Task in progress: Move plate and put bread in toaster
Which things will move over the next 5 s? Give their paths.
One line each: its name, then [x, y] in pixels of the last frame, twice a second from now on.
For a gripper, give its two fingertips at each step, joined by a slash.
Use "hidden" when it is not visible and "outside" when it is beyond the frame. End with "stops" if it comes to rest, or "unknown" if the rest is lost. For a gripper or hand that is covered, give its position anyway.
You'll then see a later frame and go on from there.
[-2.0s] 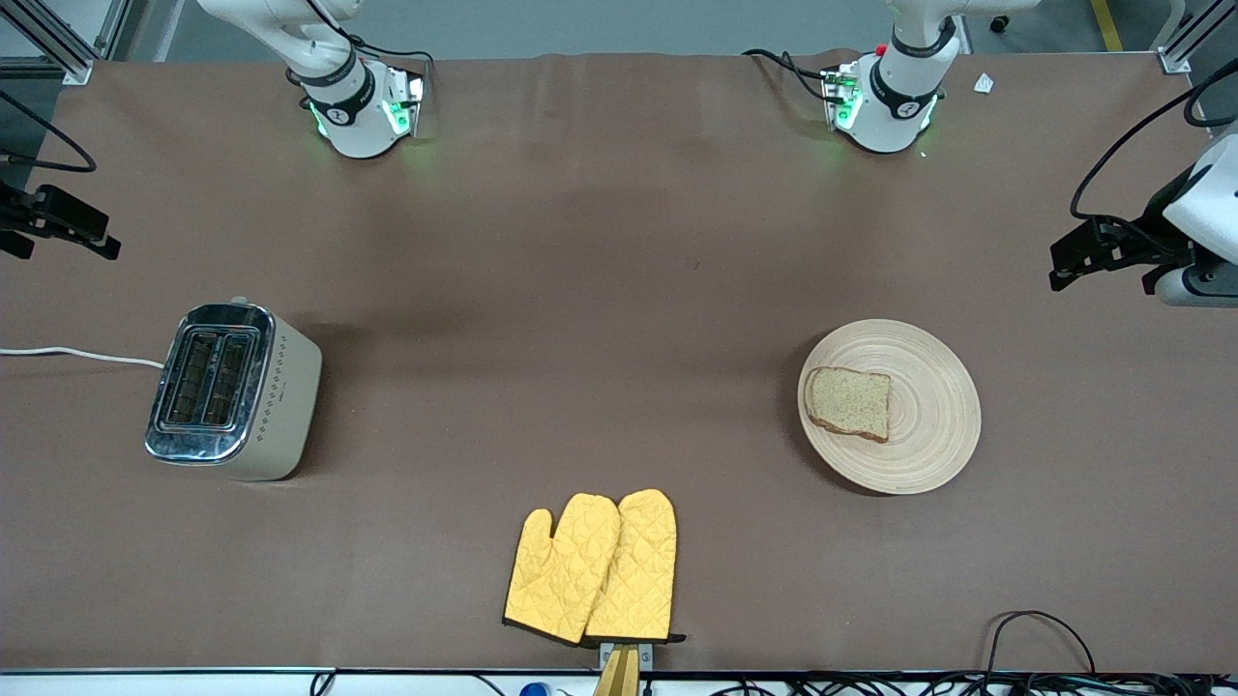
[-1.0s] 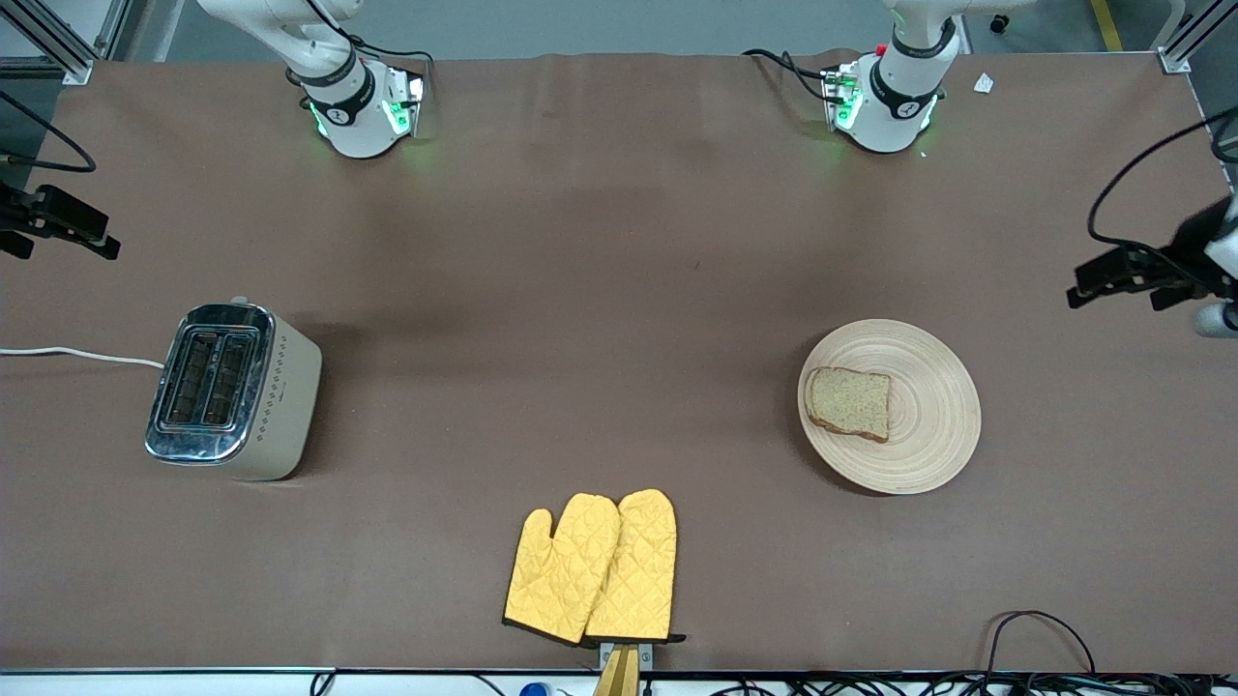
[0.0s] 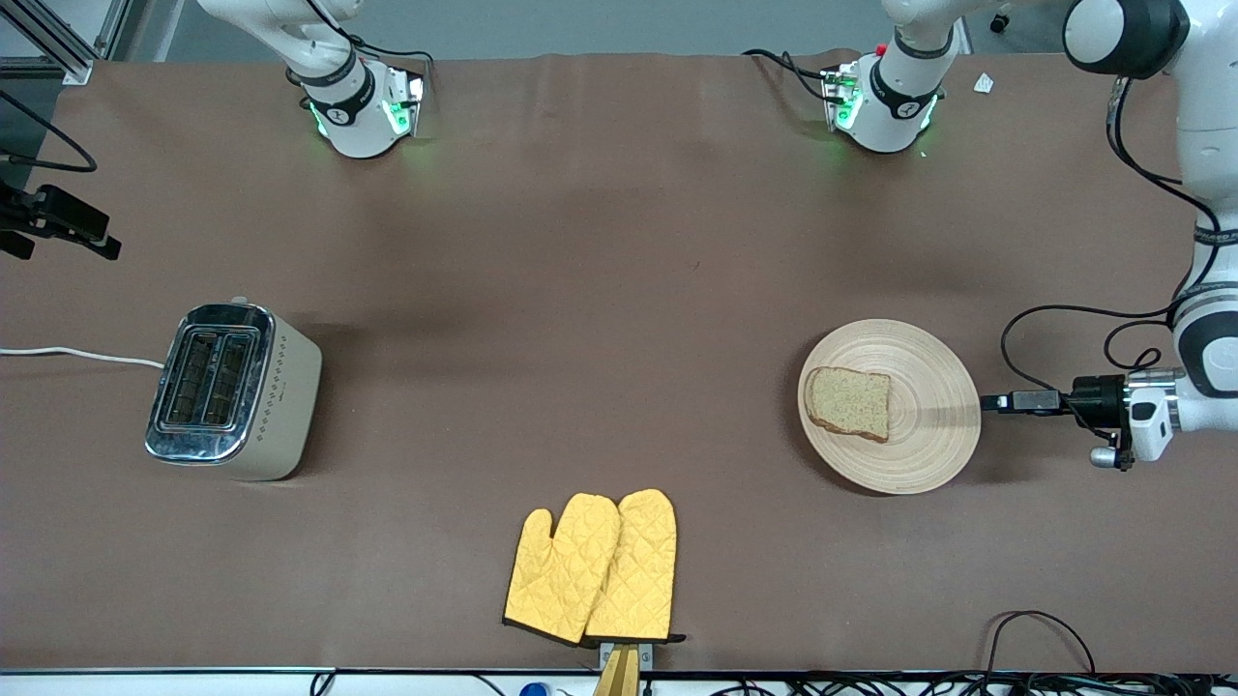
round wooden plate: [890, 406] [890, 406] [888, 406] [875, 404] [785, 402] [650, 418] [548, 414] [507, 398] stops
slice of bread: [849, 402] [849, 402] [848, 402] [834, 397] [745, 393] [611, 415] [511, 416] [474, 400] stops
robot's left gripper: [981, 404]/[996, 407] [957, 412]/[970, 417] [948, 414]/[954, 420] [944, 418]/[946, 421] [854, 423]/[856, 425] [718, 435]/[721, 437] [609, 417]/[612, 418] [567, 405]/[571, 407] [564, 406]/[578, 411] [599, 437]/[631, 446] [701, 459]/[740, 467]
robot's right gripper: [35, 252]/[115, 253] [37, 252]/[118, 253] [38, 253]/[119, 253] [40, 253]/[121, 253] [41, 253]/[122, 253] [68, 262]/[147, 260] [240, 361]/[302, 362] [314, 403]/[371, 408] [374, 418]/[427, 423] [400, 398]/[450, 403] [414, 396]/[450, 400]

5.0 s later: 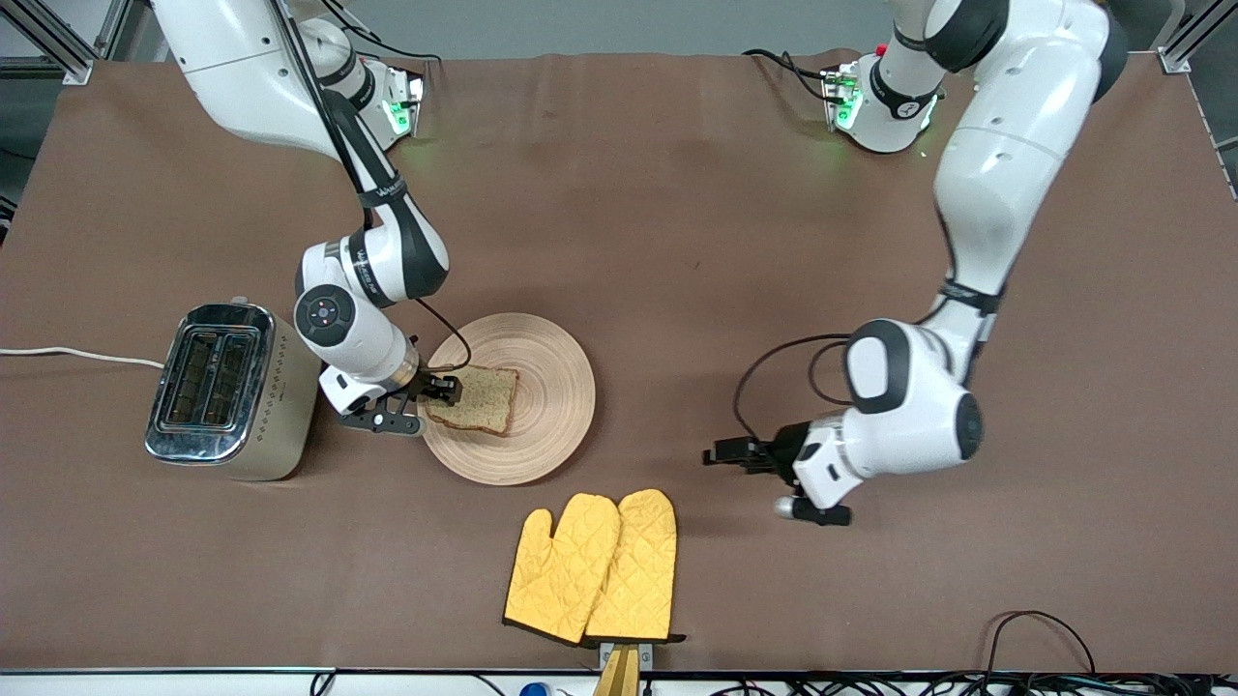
slice of bread: [474, 400] [474, 400] [474, 400] [474, 400] [463, 397] [397, 381] [323, 372] [251, 365] [206, 369] stops
robot's left gripper: [707, 459]/[747, 468] [817, 445]/[870, 460] [909, 415]/[978, 433] [1004, 367]/[1082, 380] [1049, 305]/[1136, 313] [1054, 269]/[1142, 269] [1041, 262]/[1126, 261] [1038, 262]/[1120, 260] [1045, 264]/[1129, 261] stops
robot's right gripper: [415, 396]/[451, 400] [423, 396]/[448, 399] [424, 397]/[442, 399] [431, 398]/[433, 399] [424, 394]/[425, 394] [366, 367]/[367, 367] [267, 354]/[269, 355] [191, 338]/[193, 338] [147, 343]/[149, 344] [148, 361]/[149, 362] [148, 369]/[149, 370]

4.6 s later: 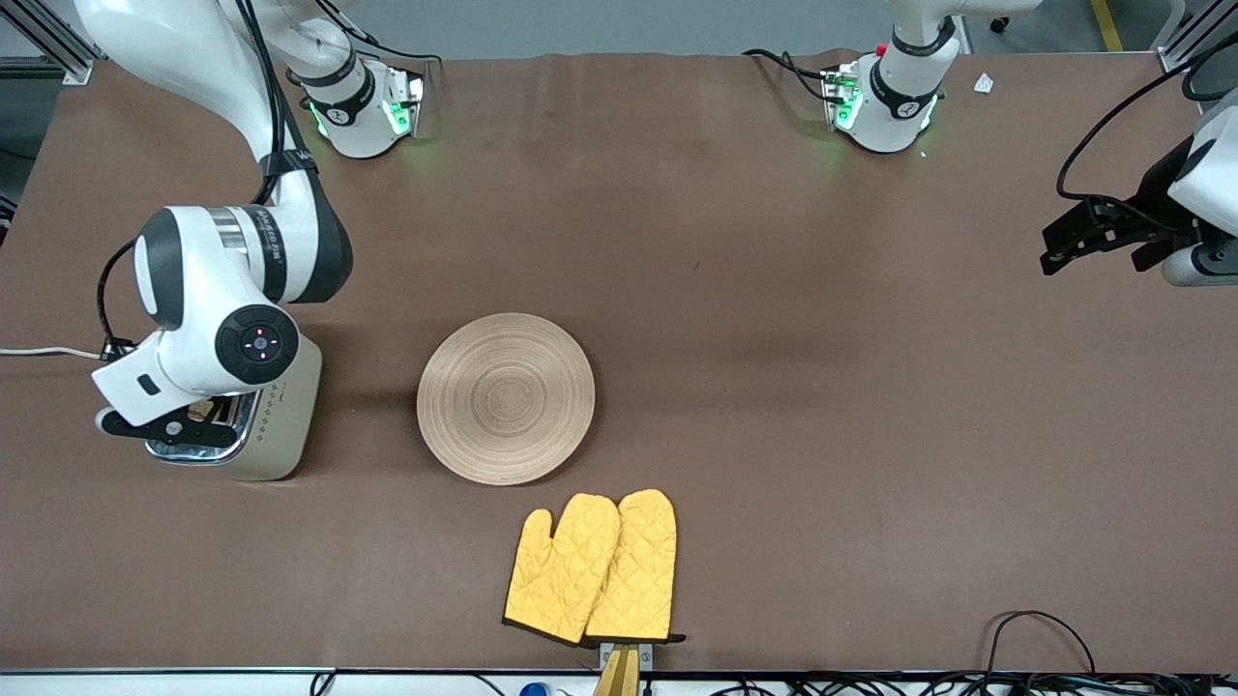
slice of bread: [205, 377] [207, 365] [208, 354] [206, 350] [195, 351] [190, 360] [197, 379] hidden hidden hidden hidden
robot's right gripper: [147, 364]/[149, 365] [151, 370]/[153, 370] [174, 359]/[176, 359] [184, 349]/[186, 349] [176, 346]/[178, 346] [163, 361]/[165, 361] [170, 390]/[172, 390] [214, 387]/[216, 387] [195, 393]/[233, 394] [191, 359]/[271, 367] [110, 262]/[199, 278]

